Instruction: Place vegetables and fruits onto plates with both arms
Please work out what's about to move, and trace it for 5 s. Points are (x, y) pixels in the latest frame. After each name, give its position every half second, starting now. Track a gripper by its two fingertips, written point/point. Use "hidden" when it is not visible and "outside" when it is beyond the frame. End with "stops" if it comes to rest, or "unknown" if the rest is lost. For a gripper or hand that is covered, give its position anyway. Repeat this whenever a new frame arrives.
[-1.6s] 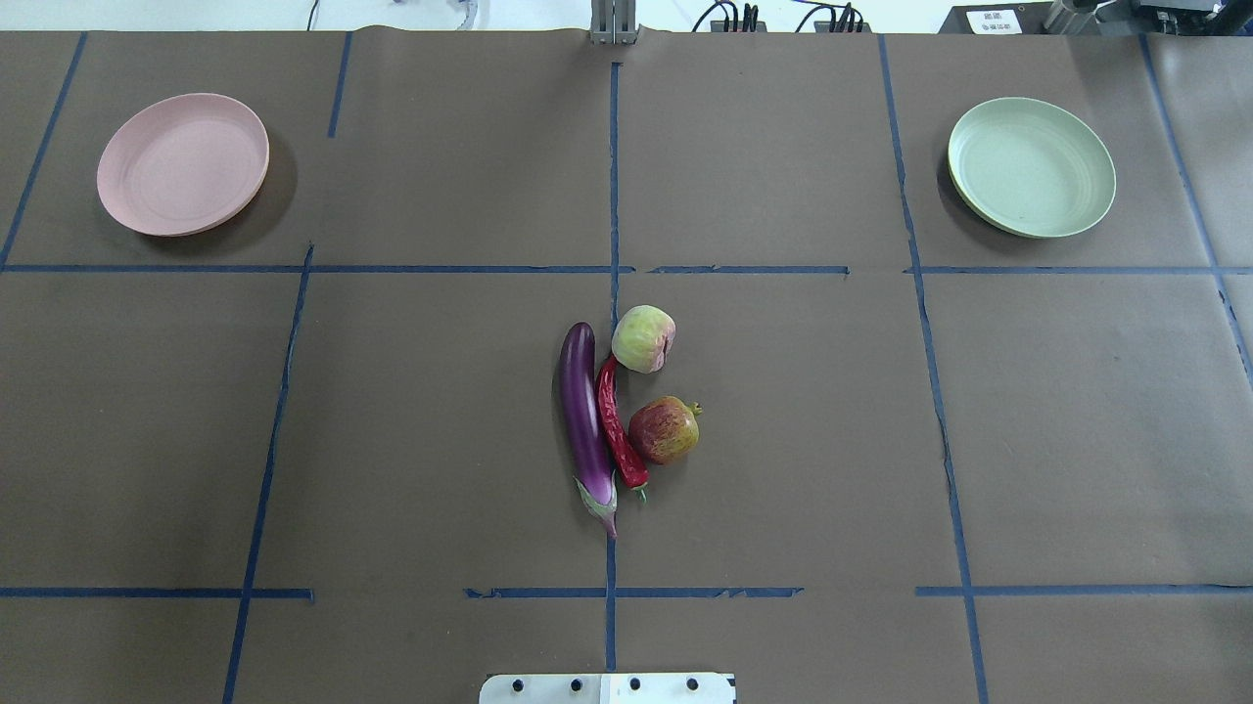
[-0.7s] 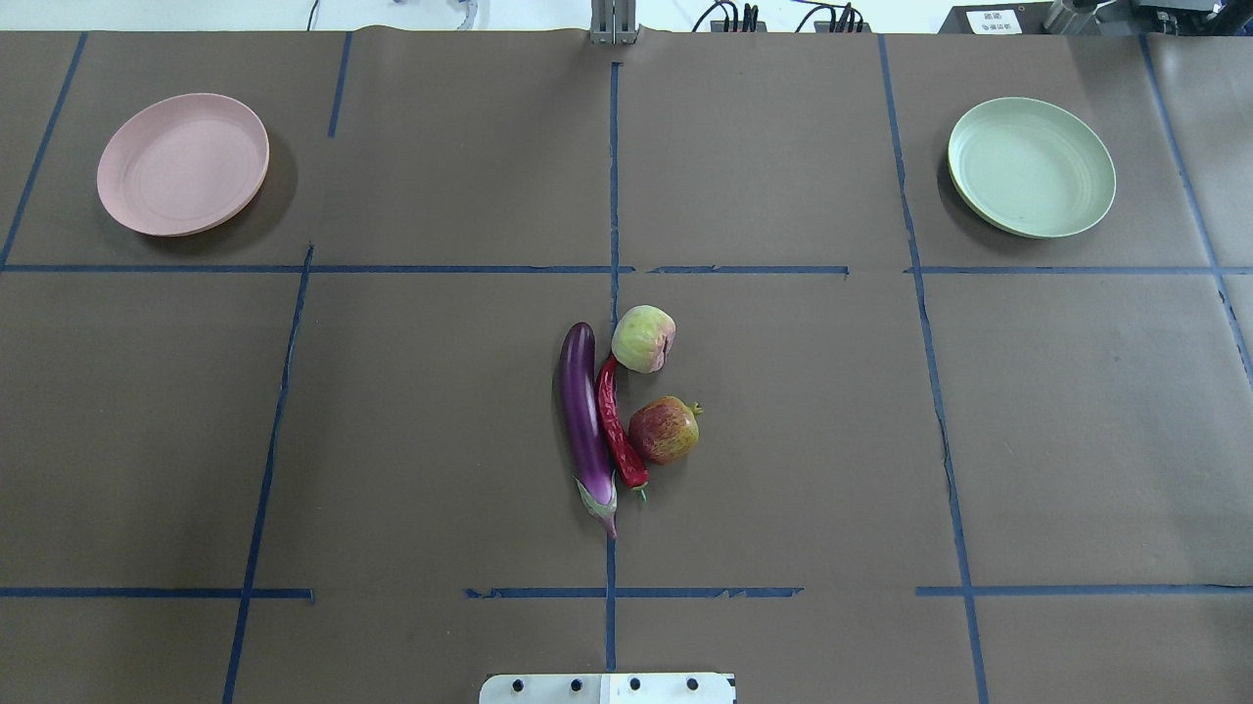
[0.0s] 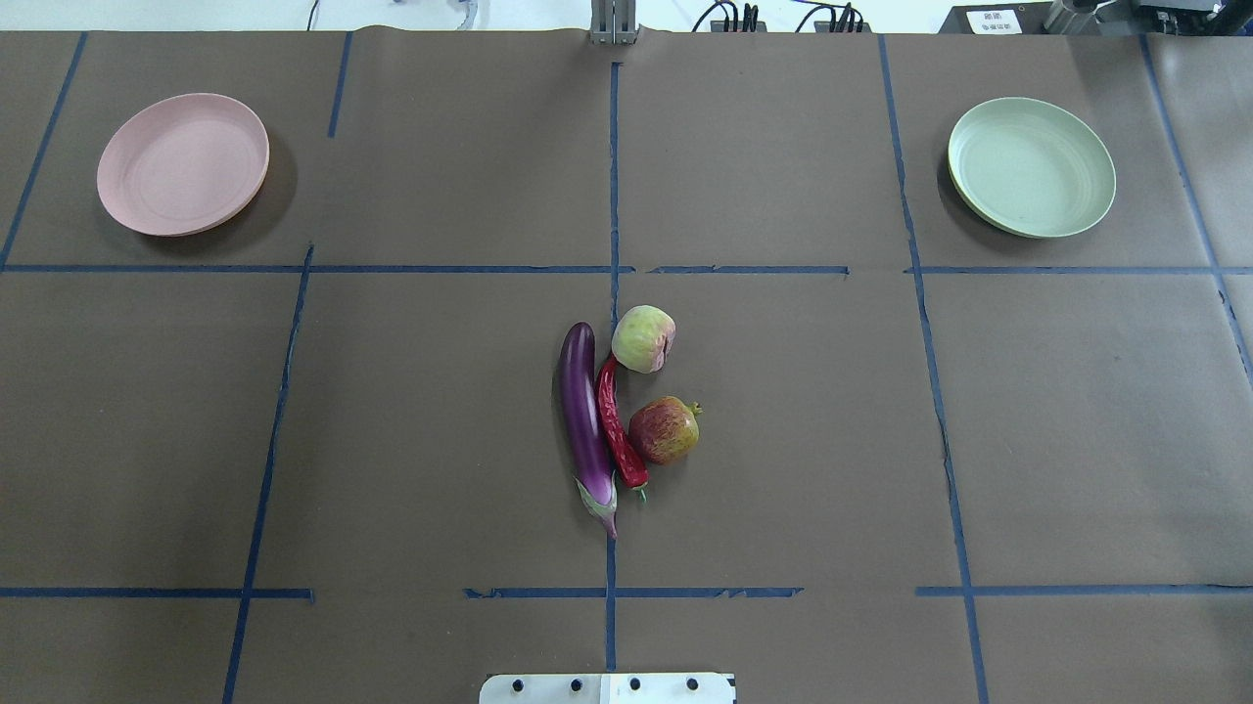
pale green-pink peach: (644, 338) (644, 338) (644, 338) (644, 338) (644, 338) (644, 338) (643, 339) (648, 332) (696, 288) (870, 197) (1009, 182)
robot's left gripper: outside outside outside outside outside outside outside outside outside outside (107, 290)/(172, 290)
robot's right gripper: outside outside (1093, 303)/(1169, 311) (838, 298)/(916, 320) (662, 283)/(734, 314) (616, 276)/(679, 314) (618, 303)/(678, 339) (615, 326)/(674, 360) (666, 271)/(712, 299) (869, 173)/(924, 187) (1023, 173)/(1082, 175)

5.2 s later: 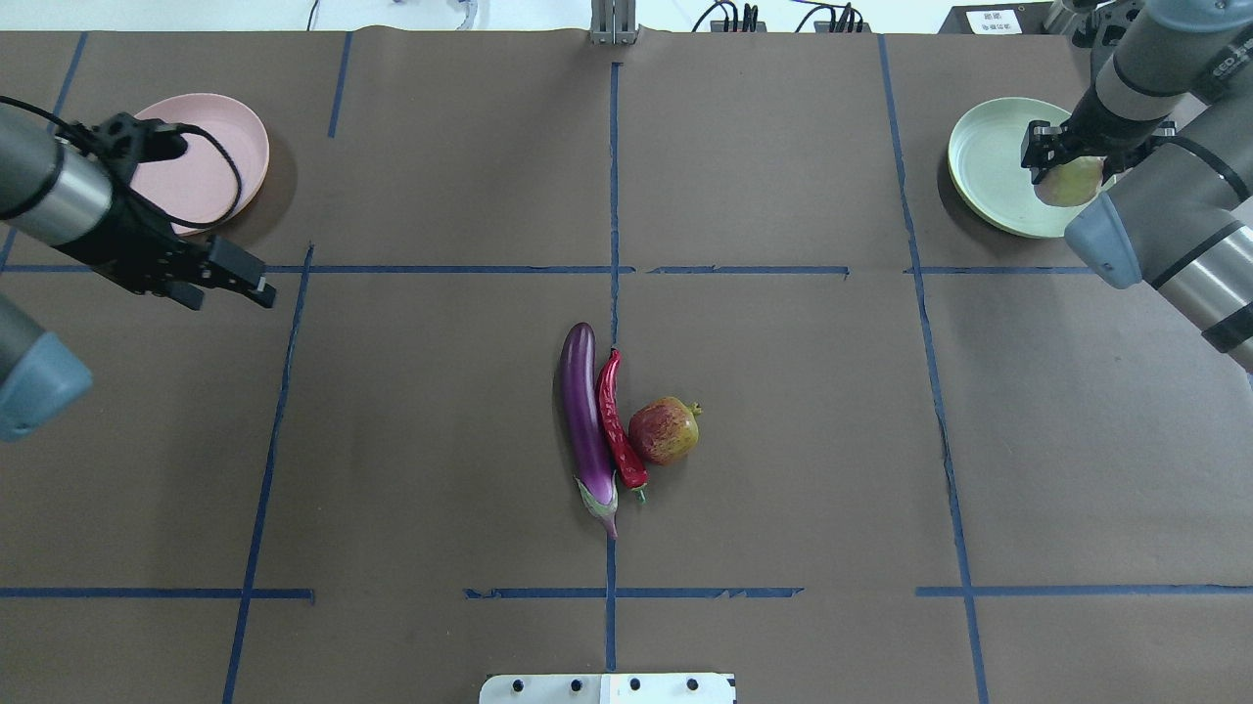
pale green-pink peach: (1069, 176) (1067, 191) (1006, 184) (1012, 189) stops
purple eggplant: (585, 422) (585, 422) (585, 422) (585, 422) (585, 422) (515, 340) (413, 241) (230, 138) (159, 113) (154, 119) (164, 127)
robot's left gripper: (214, 307)/(281, 305) (418, 395)/(490, 391) (511, 481)/(588, 481) (547, 502)/(623, 506) (561, 496)/(631, 499) (563, 437)/(591, 437) (411, 295)/(434, 292) (211, 183)/(235, 184) (127, 151)/(150, 153) (112, 147)/(181, 152) (143, 146)/(217, 147)
robot's right gripper: (1035, 181)/(1092, 182) (1042, 193)/(1098, 195) (1025, 161)/(1098, 169) (1020, 154)/(1093, 161) (1025, 159)/(1098, 167) (1027, 161)/(1101, 169) (990, 164)/(1063, 175) (850, 230)/(923, 255) (722, 323)/(795, 351) (660, 353)/(731, 386) (637, 363)/(704, 401)

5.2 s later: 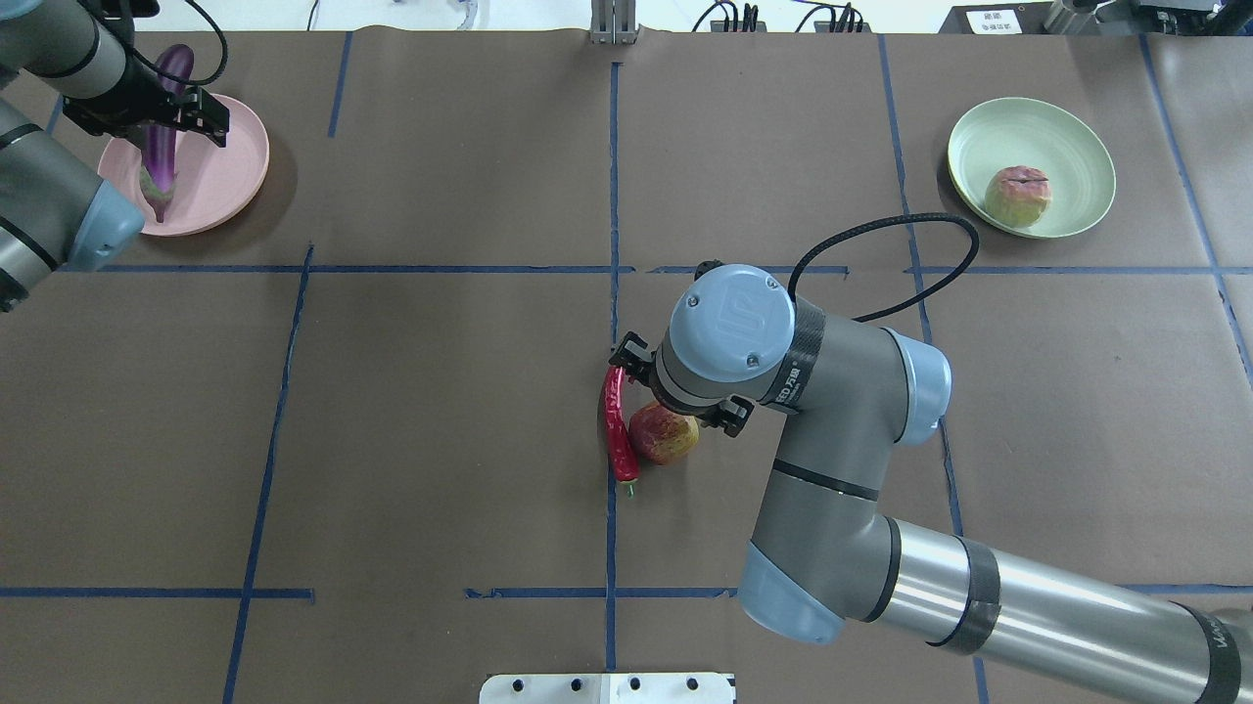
red pomegranate: (664, 430) (695, 379) (727, 328) (771, 269) (914, 153) (1024, 102) (1071, 125) (1077, 150) stops
red chili pepper: (619, 418) (619, 418) (619, 418) (619, 418) (619, 418) (619, 418) (619, 418) (619, 417) (584, 369) (389, 204) (226, 148)
robot's left gripper: (151, 146)/(225, 144) (188, 149)/(259, 137) (331, 249)/(399, 224) (469, 359)/(539, 335) (530, 394)/(606, 386) (564, 396)/(638, 396) (572, 407)/(638, 408) (603, 413)/(631, 413) (593, 364)/(608, 363) (382, 207)/(397, 204) (201, 138)/(216, 138)
robot's right gripper: (637, 379)/(703, 418) (631, 415)/(695, 455) (650, 393)/(700, 428) (749, 248)/(802, 279) (887, 149)/(942, 167) (1003, 100)/(1060, 112) (1047, 120)/(1105, 132) (1033, 139)/(1104, 150) (998, 121)/(1071, 130) (953, 138)/(1025, 152) (938, 163)/(1010, 179)

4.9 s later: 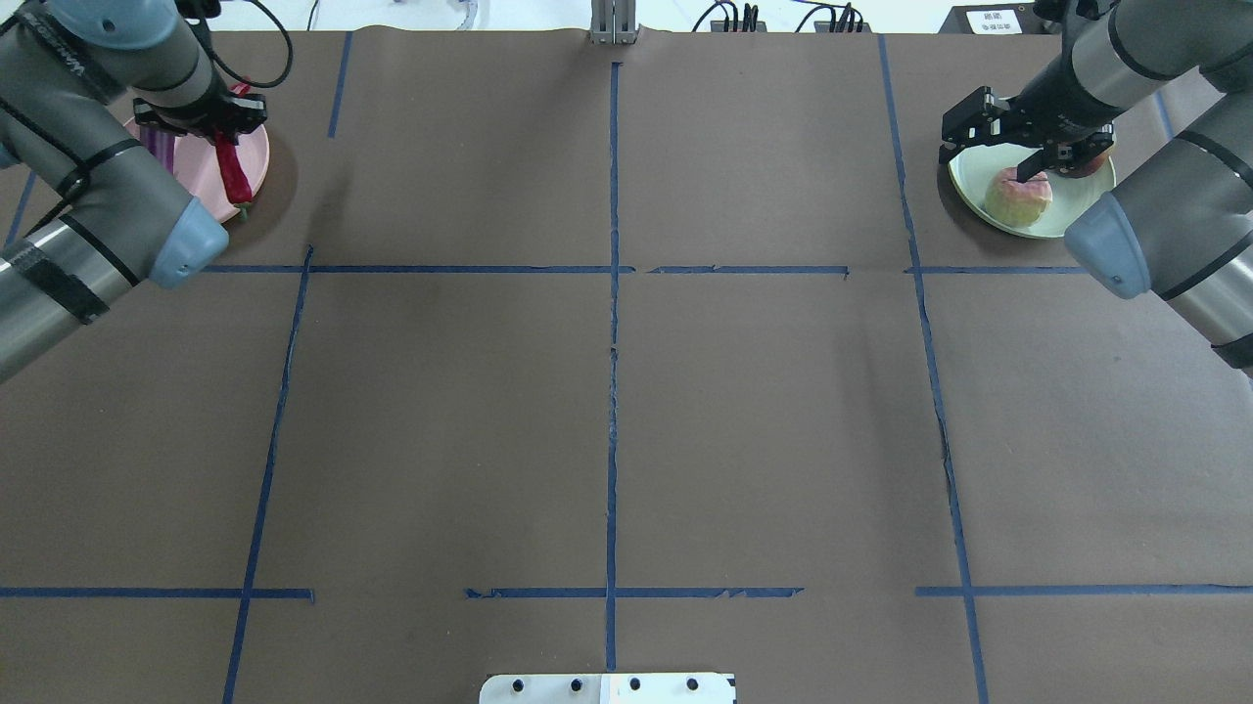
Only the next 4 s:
robot's left gripper: (218, 142)/(233, 142) (181, 133)/(202, 132) (160, 131)/(231, 129) (21, 154)/(91, 167) outside outside outside outside outside
robot's right gripper: (941, 161)/(1012, 177) (924, 175)/(995, 190) (948, 166)/(1022, 184) (1110, 159)/(1194, 164) outside outside outside outside outside

